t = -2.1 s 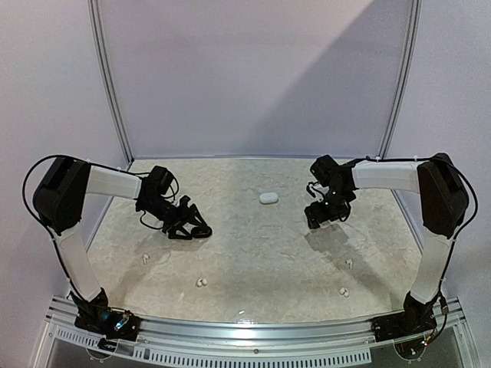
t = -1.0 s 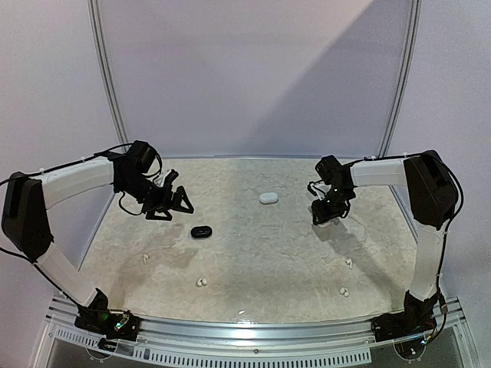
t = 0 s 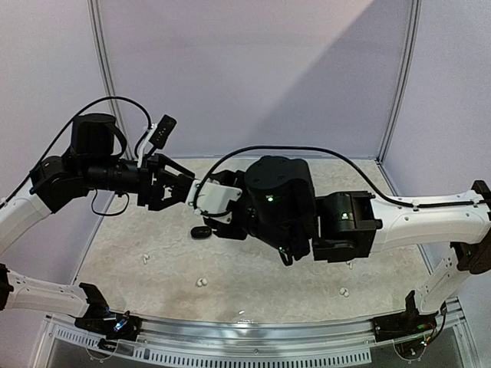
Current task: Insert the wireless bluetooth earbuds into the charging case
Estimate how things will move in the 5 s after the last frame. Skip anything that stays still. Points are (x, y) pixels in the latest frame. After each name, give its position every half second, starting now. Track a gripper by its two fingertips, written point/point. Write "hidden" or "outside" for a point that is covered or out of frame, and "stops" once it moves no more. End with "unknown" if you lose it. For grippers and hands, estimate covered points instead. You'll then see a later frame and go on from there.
cream charging case: hidden (198, 186) hidden (198, 200) (197, 204) (198, 207) (198, 203) (199, 202) (198, 207) (195, 212) (194, 216)
robot's left gripper: (194, 177)/(198, 190) (199, 189)/(199, 191) (194, 197)/(193, 202) (193, 202)/(191, 208) (191, 204)/(189, 211) (193, 209)/(189, 227) (194, 204)/(190, 220) (198, 209)/(196, 214) (198, 210)/(197, 218) (195, 214)/(194, 224) (193, 217)/(191, 227)
robot's right gripper: (201, 199)/(210, 177) (192, 200)/(199, 178) (202, 214)/(218, 172) (201, 222)/(207, 202) (200, 220)/(203, 210) (204, 221)/(207, 212) (204, 215)/(207, 206) (204, 216)/(207, 207) (204, 218)/(211, 198) (202, 223)/(208, 204) (202, 225)/(208, 206)

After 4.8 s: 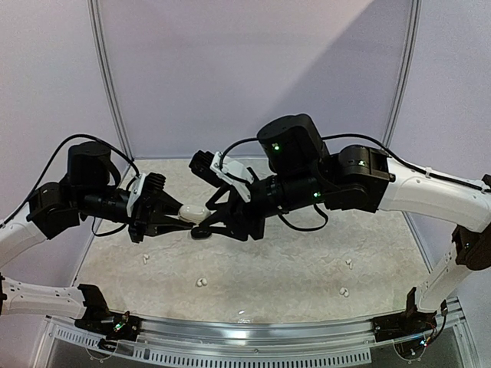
cream charging case: (194, 215) (194, 218) (195, 225) (196, 225) (196, 225) (195, 225) (194, 224) (194, 221) (194, 218) (191, 212) (187, 203)
white earbud: (349, 263) (349, 263) (349, 263) (349, 263) (349, 263) (349, 263) (350, 263) (347, 255) (340, 239) (318, 223) (279, 209)
robot's left gripper: (194, 216)/(192, 226) (192, 221)/(190, 231) (193, 228)/(191, 238) (199, 233)/(198, 240) (195, 231)/(195, 238) (193, 231)/(193, 237) (192, 229)/(192, 236) (192, 229)/(192, 236) (193, 229)/(193, 236) (189, 206)/(191, 213) (180, 190)/(182, 198)
robot's right gripper: (202, 225)/(208, 205) (201, 224)/(208, 205) (202, 213)/(210, 194) (207, 181)/(222, 166) (327, 208)/(353, 209) (344, 248)/(360, 247) (345, 261)/(356, 260) (345, 262)/(352, 261) (345, 261)/(350, 261) (288, 177)/(293, 176) (185, 171)/(189, 165)

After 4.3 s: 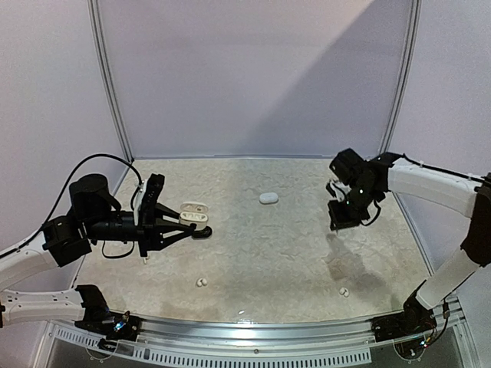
cream charging case: (193, 216) (189, 208) (184, 199) (180, 190) (176, 182) (176, 182) (177, 183) (176, 181) (175, 178) (173, 174) (172, 172)
white earbud: (336, 230) (297, 215) (258, 201) (219, 186) (181, 172) (181, 173) (182, 174) (182, 172) (182, 169) (182, 168) (178, 168)
robot's left gripper: (192, 222)/(193, 229) (185, 194)/(187, 201) (178, 189)/(180, 197) (177, 188)/(179, 196) (178, 188)/(179, 196) (178, 189)/(179, 197) (179, 191)/(180, 198) (177, 187)/(179, 195) (175, 184)/(177, 192) (173, 181)/(176, 188) (174, 179)/(177, 187)
robot's right gripper: (331, 228)/(335, 228) (226, 160)/(231, 156) (175, 171)/(180, 164) (176, 176)/(181, 169) (178, 176)/(182, 169) (178, 177)/(183, 169) (180, 178)/(184, 170) (180, 175)/(185, 169) stops

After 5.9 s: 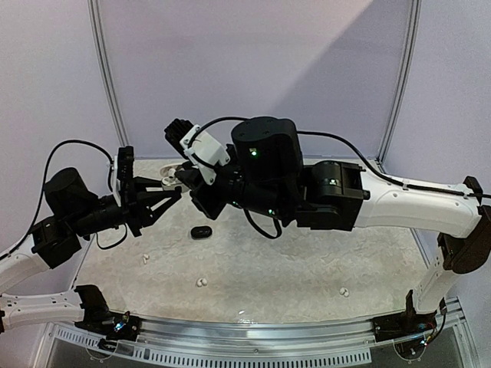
cream charging case: (176, 179) (178, 181) (179, 183) (182, 187) (182, 188) (183, 191) (184, 192) (184, 190) (183, 187) (181, 184) (180, 184)
white earbud: (173, 173) hidden hidden hidden hidden hidden hidden hidden hidden (186, 178) (192, 172)
robot's left gripper: (177, 186)/(179, 193) (179, 188)/(181, 194) (180, 190)/(182, 197) (182, 195)/(184, 201) (182, 194)/(184, 201) (183, 197)/(185, 204) (184, 199)/(186, 206) (184, 198)/(185, 204) (183, 194)/(185, 200) (182, 192)/(183, 198) (181, 190)/(182, 197)
robot's right gripper: (178, 175)/(184, 167) (174, 177)/(182, 167) (170, 179)/(177, 169) (171, 183)/(176, 176) (171, 181)/(176, 175) (178, 188)/(184, 180) (178, 190)/(185, 182) (179, 187)/(184, 181) (182, 181)/(187, 175) (179, 176)/(184, 171) (185, 167)/(191, 163)

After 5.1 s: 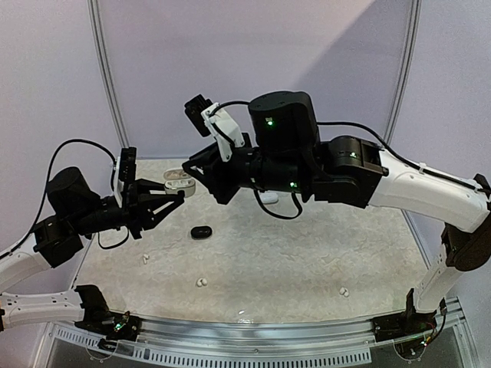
white earbud: (196, 169) (201, 169) (280, 191) hidden hidden (295, 274) (295, 274) (295, 274) hidden hidden (301, 274)
robot's right gripper: (186, 166)/(191, 161) (191, 165)/(196, 161) (276, 193)/(281, 192) (297, 262)/(302, 261) (290, 268)/(301, 267) (286, 244)/(307, 246) (283, 261)/(298, 262) (287, 271)/(302, 272) (293, 274)/(307, 274) (295, 273)/(311, 272) (292, 266)/(306, 265)

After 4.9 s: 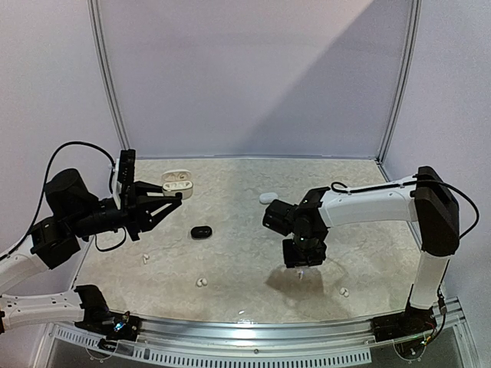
cream charging case: (177, 185) (177, 185) (177, 186) (177, 182) (176, 178) (172, 174) stops
white earbud: (301, 274) (301, 274) (300, 274) hidden hidden hidden hidden hidden hidden hidden (176, 171)
robot's left gripper: (178, 193)/(180, 199) (178, 193)/(180, 199) (178, 193)/(180, 200) (179, 194)/(181, 200) (179, 191)/(180, 198) (174, 179)/(176, 187) (173, 181)/(175, 189) stops
robot's right gripper: (293, 266)/(308, 264) (293, 270)/(304, 269) (294, 271)/(301, 270) (295, 271)/(301, 270) (270, 216)/(276, 215) (183, 150)/(190, 146) (165, 154)/(172, 148) (170, 166)/(176, 160) (173, 165)/(179, 159) (174, 169)/(180, 162) (175, 174)/(182, 165)

